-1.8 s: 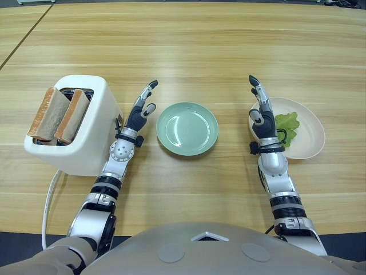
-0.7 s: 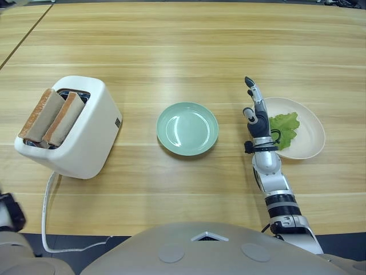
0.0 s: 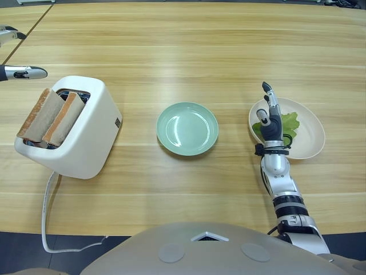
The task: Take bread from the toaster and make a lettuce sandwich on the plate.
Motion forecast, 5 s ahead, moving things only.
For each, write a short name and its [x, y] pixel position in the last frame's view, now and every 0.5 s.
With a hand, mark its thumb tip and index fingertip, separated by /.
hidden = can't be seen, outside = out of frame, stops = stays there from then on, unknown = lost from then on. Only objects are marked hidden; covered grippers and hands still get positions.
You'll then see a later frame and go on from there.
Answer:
bread slice: [46, 118] [47, 112] [48, 106] [77, 101] [148, 98] [193, 110] [197, 131] [190, 133] [188, 134] stops
bread slice: [67, 120] [65, 120] [63, 119] [61, 119] stops
lettuce leaf: [277, 130] [277, 130] [277, 130] [277, 130] [277, 130] [277, 130] [277, 130] [277, 130] [277, 130] [281, 124] [267, 116]
green plate: [188, 129] [188, 129] [188, 129] [188, 129] [188, 129] [188, 130] [189, 132] [188, 134] stops
hand on the left: [46, 73]/[26, 37] [48, 82]/[33, 53] [50, 90]/[39, 69] [79, 93]/[72, 77] [148, 88]/[144, 74] [191, 100]/[189, 88] [193, 121]/[192, 112] [188, 122]/[187, 113] [188, 122]/[185, 115] [192, 108]/[193, 92] [180, 91]/[184, 70]
hand on the right: [259, 111]/[264, 82] [260, 112]/[264, 83] [260, 113]/[265, 83] [268, 106]/[274, 71] [288, 85]/[297, 38] [278, 87]/[290, 39] [248, 117]/[259, 82] [262, 126]/[271, 95] [261, 135]/[268, 106] [271, 131]/[272, 117] [264, 117]/[261, 108]

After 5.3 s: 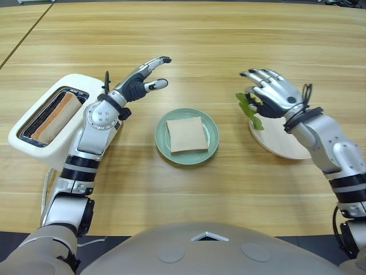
bread slice: [60, 120] [60, 120] [60, 120] [60, 120] [60, 120] [59, 120] [57, 120] [57, 117] [56, 112] [52, 73] [119, 52]
lettuce leaf: [250, 110] [192, 105] [183, 121] [182, 127] [186, 131] stops
hand on the left: [167, 82]/[170, 60] [167, 80]/[170, 58] [165, 78]/[169, 57] [165, 77]/[168, 57] [160, 76]/[163, 56] [126, 75]/[122, 39] [82, 96]/[69, 54] [68, 113]/[55, 84] [61, 109]/[52, 91] [53, 61]/[47, 42] [117, 38]/[114, 19]
hand on the right: [250, 106]/[247, 95] [194, 108]/[190, 99] [181, 133]/[177, 129] [182, 139]/[176, 133] [183, 163]/[172, 133] [202, 140]/[194, 98] [222, 124]/[220, 80] [231, 123]/[231, 81] [232, 127]/[231, 85] [226, 125]/[225, 85] [231, 111]/[232, 73]

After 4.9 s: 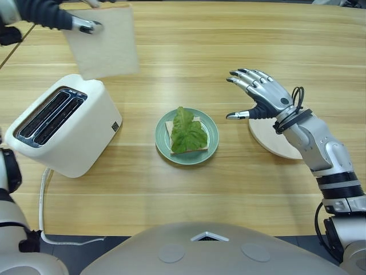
bread slice: [186, 136] [186, 136] [186, 136] [186, 136] [186, 136] [184, 135] [182, 137] [182, 137] [182, 137] [180, 122] [181, 100]
bread slice: [103, 42] [182, 93] [186, 117] [187, 127] [187, 127] [185, 129] [182, 131] [182, 128] [182, 128] [180, 114] [180, 92]
lettuce leaf: [188, 132] [188, 132] [188, 132] [188, 134] [187, 135] [185, 135] [183, 137] [182, 135] [182, 135] [180, 120] [181, 99]
green plate: [187, 136] [187, 136] [187, 136] [187, 136] [186, 136] [185, 136] [184, 137] [185, 137] [185, 137] [182, 122] [182, 101]
hand on the left: [101, 27]/[97, 7] [182, 81]/[181, 67] [185, 105]/[185, 95] [186, 116]/[185, 106] [186, 116]/[186, 107] [184, 106]/[185, 95] [177, 58]/[183, 34] [157, 121]/[162, 118] [153, 203]/[156, 205] [172, 162]/[175, 161] [164, 128]/[173, 116]
hand on the right: [226, 117]/[226, 80] [247, 85]/[256, 45] [242, 87]/[248, 42] [221, 143]/[200, 98] [204, 166]/[186, 133] [201, 166]/[184, 135] [198, 168]/[181, 138] [203, 131]/[202, 124] [206, 191]/[202, 190] [189, 166]/[185, 164] [196, 138]/[191, 119]

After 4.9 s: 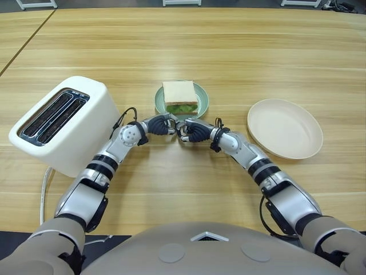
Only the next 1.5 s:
hand on the left: [174, 131]/[177, 129] [125, 114]/[154, 65] [120, 122]/[125, 78] [116, 128]/[122, 81]
hand on the right: [181, 139]/[179, 135] [255, 137]/[237, 56] [266, 132]/[260, 70] [280, 135]/[266, 79]

